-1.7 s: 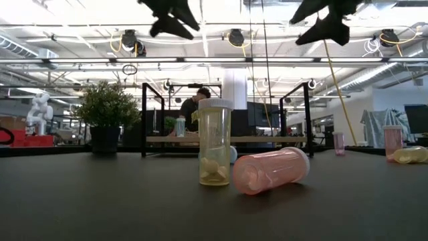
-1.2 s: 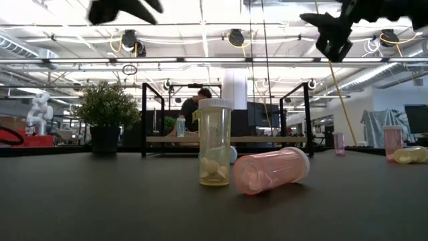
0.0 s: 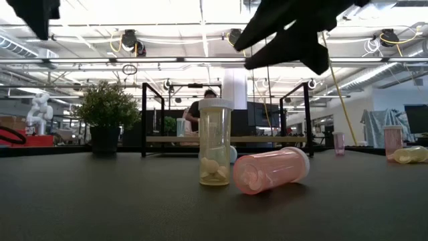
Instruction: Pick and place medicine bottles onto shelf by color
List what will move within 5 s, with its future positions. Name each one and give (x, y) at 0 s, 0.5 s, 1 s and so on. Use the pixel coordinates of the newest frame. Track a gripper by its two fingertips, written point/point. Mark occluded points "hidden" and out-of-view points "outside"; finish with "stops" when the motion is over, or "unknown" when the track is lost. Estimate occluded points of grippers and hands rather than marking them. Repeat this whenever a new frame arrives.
blue medicine bottle: hidden hidden hidden hidden hidden (2, 91) (72, 74) (189, 47) (186, 73) (183, 98) (179, 124)
left gripper: (45, 40)/(8, 3) (33, 38)/(1, 14) (17, 47)/(0, 31) (9, 40)/(0, 33) (11, 52)/(0, 47) (10, 72)/(0, 66) (75, 67)/(72, 61) (186, 42)/(192, 37) (184, 67)/(189, 63) (182, 92)/(186, 89) (180, 117)/(183, 115)
right gripper: (245, 67)/(235, 49) (261, 73)/(249, 54) (263, 73)/(253, 54) (263, 77)/(256, 58) (262, 78)/(255, 58) (266, 64)/(260, 41) (281, 46)/(279, 26) (304, 33)/(305, 19) (300, 44)/(299, 31) (297, 54)/(294, 44) (294, 64)/(288, 56)

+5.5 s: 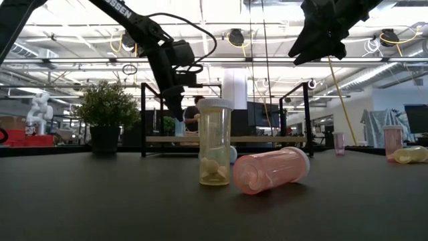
left gripper: (181, 121)/(183, 119) (181, 122)/(184, 120) (179, 121)/(182, 120) (179, 94)/(183, 94) (177, 50)/(184, 46) (179, 33)/(186, 17) (176, 36)/(183, 21) (173, 39)/(179, 25) (170, 38)/(176, 26) (167, 22)/(172, 15) (155, 22)/(159, 11)
right gripper: (294, 64)/(288, 56) (294, 64)/(288, 56) (294, 64)/(289, 56) (294, 64)/(288, 54) (285, 50)/(282, 37) (305, 60)/(302, 45) (344, 49)/(347, 37) (383, 38)/(391, 30) (403, 30)/(414, 22) (346, 33)/(350, 16) (291, 57)/(296, 33)

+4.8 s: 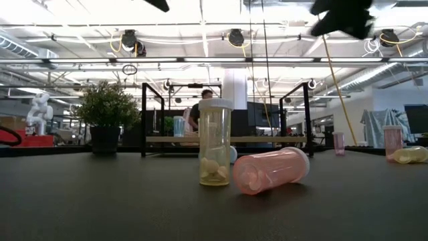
yellow medicine bottle: (215, 142) (215, 142) (215, 142) (215, 142) (218, 131) (229, 79) (237, 55) (243, 51) (246, 49) (246, 50) (245, 54)
salmon-pink medicine bottle: (271, 171) (271, 171) (271, 171) (250, 171) (233, 172) stops
left gripper: (166, 12)/(169, 8) (139, 37)/(143, 16) (108, 29)/(105, 3) (120, 18)/(115, 1) (138, 9)/(134, 0) (185, 8)/(186, 1) (214, 19)/(220, 7) (231, 37)/(240, 17) (241, 49)/(253, 24) (241, 49)/(253, 28) (239, 49)/(251, 35)
right gripper: (312, 34)/(311, 12) (259, 90)/(274, 64) (232, 139)/(248, 102) (229, 147)/(238, 114) (227, 143)/(232, 118) (232, 89)/(238, 87) (238, 65)/(245, 73) (243, 61)/(251, 70) (247, 59)/(255, 68) (246, 59)/(255, 69) (253, 54)/(257, 68)

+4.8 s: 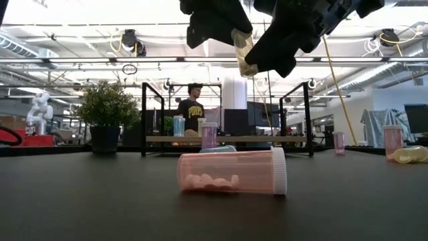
yellow medicine bottle: (245, 52) (238, 61) (211, 83) (202, 105) (201, 121) (201, 125) stops
left gripper: (239, 47)/(252, 31) (232, 56)/(244, 45) (207, 78)/(216, 74) (197, 100)/(207, 98) (196, 115)/(207, 114) (196, 118)/(207, 118) (196, 118)/(207, 118) (197, 121)/(208, 121) (197, 120)/(208, 120) (195, 90)/(206, 88) (215, 47)/(226, 39)
right gripper: (245, 60)/(255, 70) (267, 42)/(265, 60) (292, 26)/(290, 42) (285, 48)/(287, 58) (282, 54)/(286, 63) (283, 53)/(286, 63) (283, 50)/(287, 61) (285, 46)/(288, 57) (288, 41)/(291, 52) (294, 24)/(299, 28) (310, 20)/(315, 16)

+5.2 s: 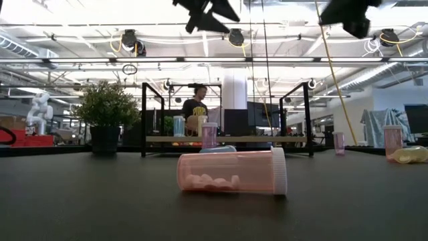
purple medicine bottle: (339, 144) (339, 144) (339, 144) (339, 144) (339, 144) (339, 144) (339, 144) (339, 144) (338, 144) (337, 144) (331, 136)
left gripper: (229, 31)/(239, 21) (222, 25)/(231, 9) (214, 25)/(231, 4) (185, 33)/(196, 22) (187, 45)/(195, 38) (183, 57)/(188, 51) (181, 60)/(185, 53) (186, 54)/(191, 49) (187, 52)/(192, 48) stops
right gripper: (319, 23)/(322, 17) (355, 57)/(362, 49) (388, 92)/(398, 84) (369, 96)/(359, 90) (354, 104)/(340, 100) (345, 124)/(332, 122) (347, 141)/(334, 141) (346, 142)/(333, 141) (344, 144)/(332, 144) (341, 144)/(332, 145) (334, 138)/(326, 138)

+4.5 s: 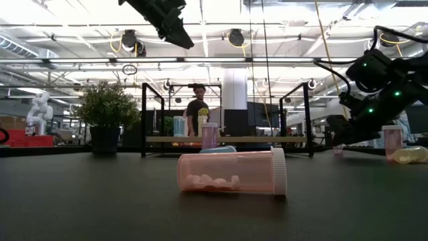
purple medicine bottle: (337, 144) (331, 136) (324, 127) (322, 87) (311, 58) (291, 50) (274, 61) (271, 63) (271, 63) (270, 65) (255, 81)
left gripper: (189, 49)/(194, 45) (188, 50)/(193, 46) (187, 51)/(191, 48) (193, 44)/(197, 39) (221, 20)/(221, 14) (254, 22)/(255, 11) (272, 45)/(280, 33) (267, 57)/(278, 43) (265, 58)/(276, 48) (264, 58)/(274, 50) (249, 75)/(259, 69)
right gripper: (341, 144)/(332, 145) (334, 138)/(326, 138) (327, 132)/(319, 132) (324, 95)/(318, 95) (312, 66)/(305, 64) (294, 59)/(286, 56) (279, 71)/(271, 69) (276, 73)/(269, 71) (276, 73)/(268, 71) (276, 74)/(268, 71) (279, 71)/(270, 68)

